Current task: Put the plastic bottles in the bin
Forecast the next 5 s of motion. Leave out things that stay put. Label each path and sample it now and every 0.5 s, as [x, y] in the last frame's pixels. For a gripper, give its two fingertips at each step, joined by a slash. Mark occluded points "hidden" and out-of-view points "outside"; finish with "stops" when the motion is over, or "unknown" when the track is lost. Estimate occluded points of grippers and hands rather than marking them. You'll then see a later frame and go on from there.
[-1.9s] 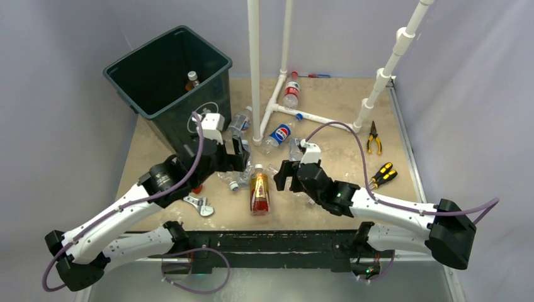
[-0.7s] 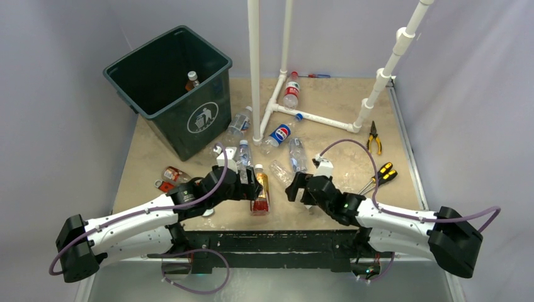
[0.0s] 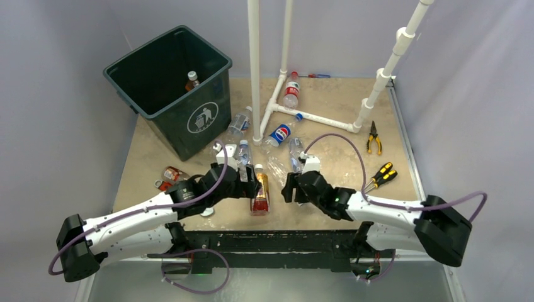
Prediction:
large clear unlabelled bottle: [282, 178] [271, 167] [276, 172] [280, 178] [286, 184] [288, 186] [281, 177] [272, 163] [265, 167] [265, 170] [251, 170]
robot's left gripper: [237, 182]/[260, 184] [223, 153]/[248, 156] [220, 151]/[244, 157] [223, 161]/[247, 166] [224, 163]/[248, 168] [225, 165]/[249, 169] [221, 166]/[245, 170] [226, 148]/[245, 160] [246, 151]/[259, 172] [240, 146]/[253, 167] [209, 121]/[230, 145]
robot's right gripper: [282, 191]/[299, 189] [282, 180]/[290, 175] [277, 182]/[285, 177] [286, 187]/[295, 185] [282, 193]/[302, 191] [282, 197]/[302, 195] [286, 192]/[296, 190] [276, 182]/[283, 174] [268, 186]/[272, 177] [269, 191]/[272, 180] [263, 189]/[268, 177]

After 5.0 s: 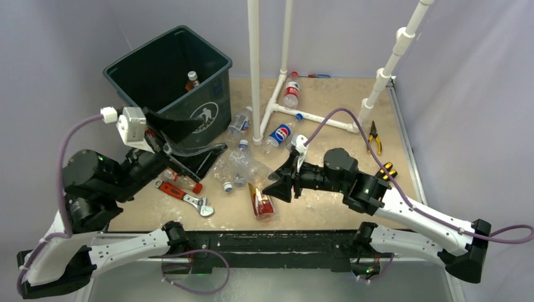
large clear unlabelled bottle: [250, 170] [255, 178] [255, 181] [260, 176] [262, 168] [258, 167] [257, 165] [210, 144] [199, 139] [204, 141] [206, 142]
robot's left gripper: [208, 119]/[229, 143] [255, 157]/[271, 182] [250, 165]/[261, 194] [236, 151]/[251, 180] [250, 150]/[262, 174] [261, 156]/[267, 173] [259, 152]/[265, 169] [184, 121]/[184, 138] [181, 121]/[176, 135] [186, 124]/[181, 138] [187, 125]/[183, 138]
robot's right gripper: [263, 189]/[268, 177] [269, 197]/[275, 186] [274, 196]/[280, 184] [275, 193]/[280, 179] [275, 186]/[281, 172] [268, 188]/[272, 174] [266, 196]/[275, 167] [288, 185]/[293, 157] [261, 162]/[259, 137] [261, 143]/[257, 121] [248, 137]/[245, 126]

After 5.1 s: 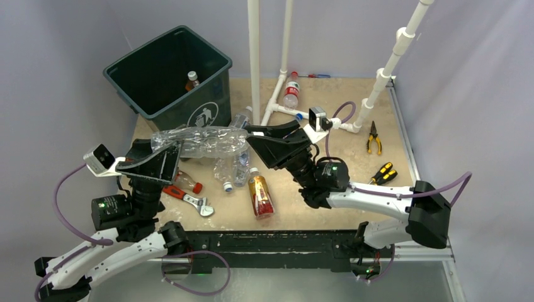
large clear unlabelled bottle: [206, 142] [232, 144] [256, 151] [268, 171] [266, 174] [263, 176] [215, 127] [185, 89] [177, 71] hidden [171, 97]
robot's left gripper: [187, 124]/[182, 137] [193, 125]/[191, 138] [159, 128]/[169, 132] [267, 140]/[280, 167] [265, 159]/[271, 190] [273, 175]/[275, 191] [252, 153]/[257, 163] [179, 58]/[195, 58] [144, 28]/[156, 24] [153, 52]/[180, 41] [135, 65]/[164, 50]
robot's right gripper: [248, 135]/[245, 126] [250, 136]/[248, 127] [286, 133]/[290, 124] [276, 159]/[281, 150] [275, 164]/[279, 153] [265, 161]/[269, 151] [279, 166]/[293, 137] [295, 174]/[311, 153] [293, 179]/[308, 160] [296, 173]/[313, 157] [291, 161]/[313, 152]

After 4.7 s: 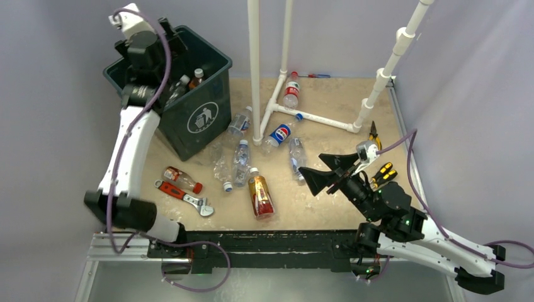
clear bottle with pale blue label and white cap: [298, 158] [298, 158] [297, 158] [297, 158] [296, 156] [292, 151] [283, 155] [276, 170] stops
robot's left gripper: [144, 50]/[173, 36] [164, 112]/[191, 104] [190, 145]/[214, 143] [206, 153]/[229, 154] [234, 162]/[258, 170] [226, 163]/[250, 168] [229, 154]/[250, 160] [249, 155]/[260, 172] [265, 159]/[274, 176] [268, 152]/[275, 164] [275, 158]/[278, 163]
robot's right gripper: [299, 167]/[318, 154] [285, 160]/[309, 157] [290, 166]/[312, 168] [290, 170]/[312, 172] [291, 167]/[307, 168] [292, 161]/[304, 161] [288, 176]/[296, 169] [288, 189]/[290, 177] stops

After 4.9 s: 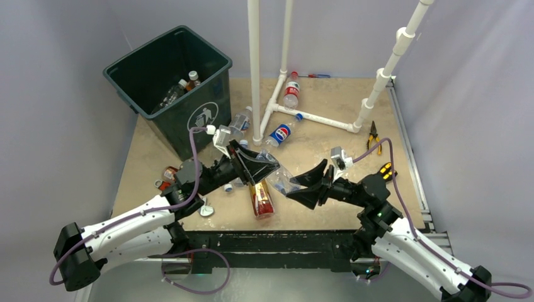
clear bottle with pale blue label and white cap: [275, 171] [262, 161] [250, 145] [253, 140] [252, 139] [248, 135] [254, 138] [255, 138] [282, 146] [300, 146] [292, 173]
robot's left gripper: [274, 158]/[278, 163] [268, 156]/[270, 160] [222, 131]/[221, 135] [247, 132]/[244, 137] [233, 133]/[230, 137] [233, 130]/[230, 134] [241, 131]/[238, 134] [242, 132]/[238, 136] [237, 131]/[227, 145] [213, 108]/[226, 131] [265, 148]/[269, 185]
robot's right gripper: [287, 192]/[289, 180] [287, 195]/[291, 173] [298, 174]/[295, 155] [269, 158]/[264, 147] [269, 153]/[265, 138] [275, 151]/[270, 131] [265, 145]/[262, 127] [263, 142]/[261, 130] [277, 149]/[275, 136] [295, 149]/[300, 132] [284, 187]/[288, 171]

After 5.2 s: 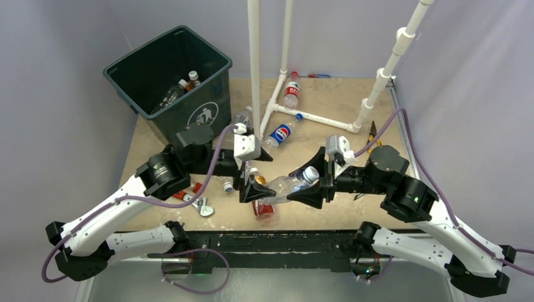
clear bottle with pale blue label and white cap: [288, 186] [281, 187] [279, 181] [272, 171] [260, 158] [257, 151] [260, 148] [264, 158] [263, 162] stops
robot's left gripper: [274, 161]/[276, 193] [277, 184]/[274, 204] [278, 196]/[278, 200] [272, 179]/[271, 183] [265, 164]/[264, 168] [266, 162]/[266, 166] [266, 148]/[268, 176] [229, 117]/[233, 154] [263, 124]/[269, 152] [261, 131]/[264, 150] [265, 137]/[266, 151]
robot's right gripper: [286, 193]/[288, 175] [280, 197]/[280, 178] [275, 196]/[273, 172] [283, 194]/[286, 161] [275, 185]/[275, 153] [262, 177]/[263, 156] [267, 175]/[267, 164] [272, 183]/[273, 173] [272, 185]/[272, 174] stops

